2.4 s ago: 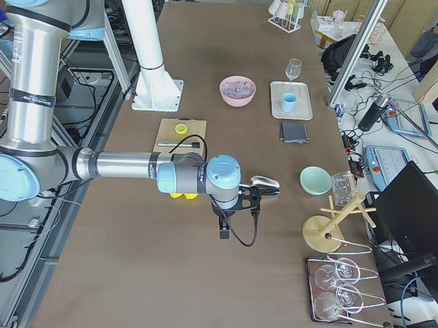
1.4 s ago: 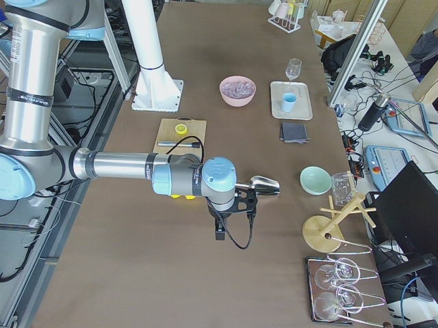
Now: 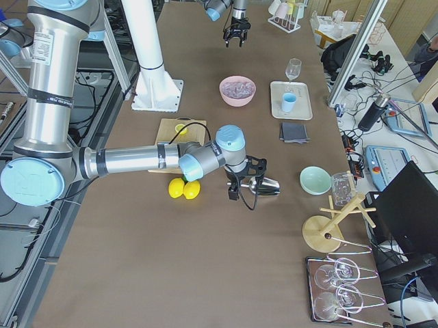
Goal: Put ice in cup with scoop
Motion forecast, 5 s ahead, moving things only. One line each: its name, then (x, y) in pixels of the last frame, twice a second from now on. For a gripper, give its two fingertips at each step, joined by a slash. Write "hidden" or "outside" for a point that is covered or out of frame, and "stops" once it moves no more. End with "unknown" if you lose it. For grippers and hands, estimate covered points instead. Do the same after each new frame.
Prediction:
metal ice scoop: (260, 186) (260, 186) (260, 186) (260, 186) (260, 186) (260, 185) (261, 178) (262, 170) (263, 162) (261, 147) (254, 129)
robot's left gripper: (240, 47)/(228, 48) (235, 65)/(222, 63) (233, 74)/(219, 74) (236, 81)/(221, 80) (242, 81)/(227, 82) (247, 81)/(233, 82) (251, 83)/(237, 83) (250, 83)/(236, 83) stops
robot's right gripper: (242, 178)/(237, 198) (245, 169)/(240, 187) (241, 173)/(239, 190) (238, 177)/(236, 192) (237, 179)/(236, 190) (235, 182)/(234, 190) (232, 184)/(232, 188) (229, 174)/(230, 178) (236, 165)/(238, 169) (236, 156)/(239, 159) (238, 132)/(242, 134)

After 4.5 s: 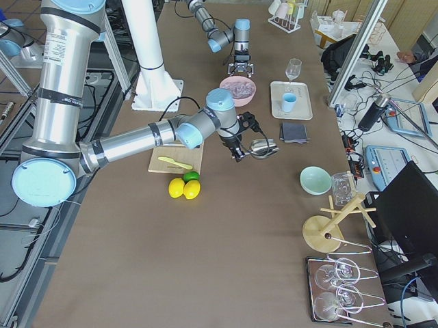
metal ice scoop: (261, 148) (255, 130) (248, 112) (241, 94) (241, 87) (240, 84) (237, 87) (235, 89) stops
robot's right gripper: (236, 157)/(239, 160) (238, 134)/(241, 137) (232, 110)/(236, 111) (230, 97)/(235, 98) (234, 88)/(238, 89) (235, 83)/(239, 83) (232, 85)/(236, 85) (231, 87)/(235, 87) (231, 88)/(235, 88) stops

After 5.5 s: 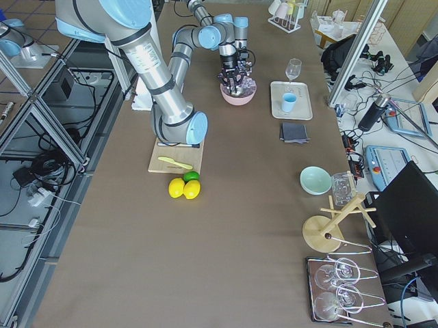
metal ice scoop: (237, 90) (237, 90) (238, 91) (239, 91) (240, 91) (240, 91) (241, 91) (242, 89) (242, 86) (244, 83) (252, 87)
robot's right gripper: (232, 94)/(235, 93) (231, 97)/(235, 97) (230, 97)/(234, 97) (231, 100)/(234, 100) (231, 101)/(235, 101) (230, 100)/(234, 100) (231, 103)/(234, 104) (232, 103)/(235, 104) (232, 98)/(235, 99) (231, 95)/(234, 96) (235, 98)/(238, 100)

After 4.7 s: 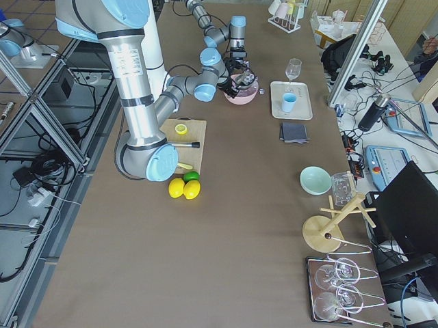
metal ice scoop: (244, 82) (259, 91) (273, 98) (276, 98) (279, 97) (280, 96) (280, 95) (277, 102) (274, 125) (270, 151) (264, 167)
robot's left gripper: (243, 80)/(229, 80) (242, 80)/(228, 79) (241, 78)/(226, 77) (238, 67)/(224, 67) (243, 51)/(229, 51) (247, 44)/(234, 46) (247, 43)/(235, 45) (255, 22)/(245, 25) outside/(255, 3) outside outside
robot's right gripper: (231, 96)/(234, 97) (240, 101)/(242, 103) (253, 105)/(255, 108) (256, 103)/(258, 105) (264, 100)/(267, 102) (269, 97)/(272, 99) (266, 96)/(269, 97) (261, 102)/(264, 104) (253, 121)/(254, 124) (243, 146)/(243, 150) (234, 166)/(233, 170)

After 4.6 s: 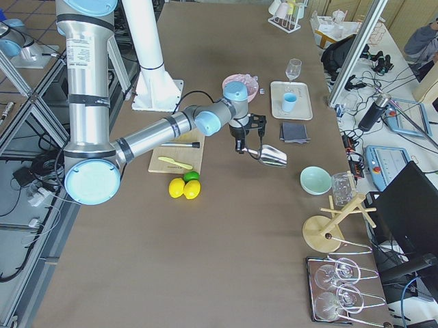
metal ice scoop: (270, 156) (263, 169) (256, 181) (254, 185) (252, 188) (251, 191) stops
robot's right gripper: (241, 150)/(241, 154) (233, 169)/(232, 173) (229, 177)/(228, 181) (227, 181)/(226, 185) (227, 184)/(226, 188) (227, 180)/(225, 191) (225, 173)/(225, 192) (225, 181)/(226, 202) (221, 196)/(223, 220) (220, 202)/(220, 226) (220, 204)/(220, 228)

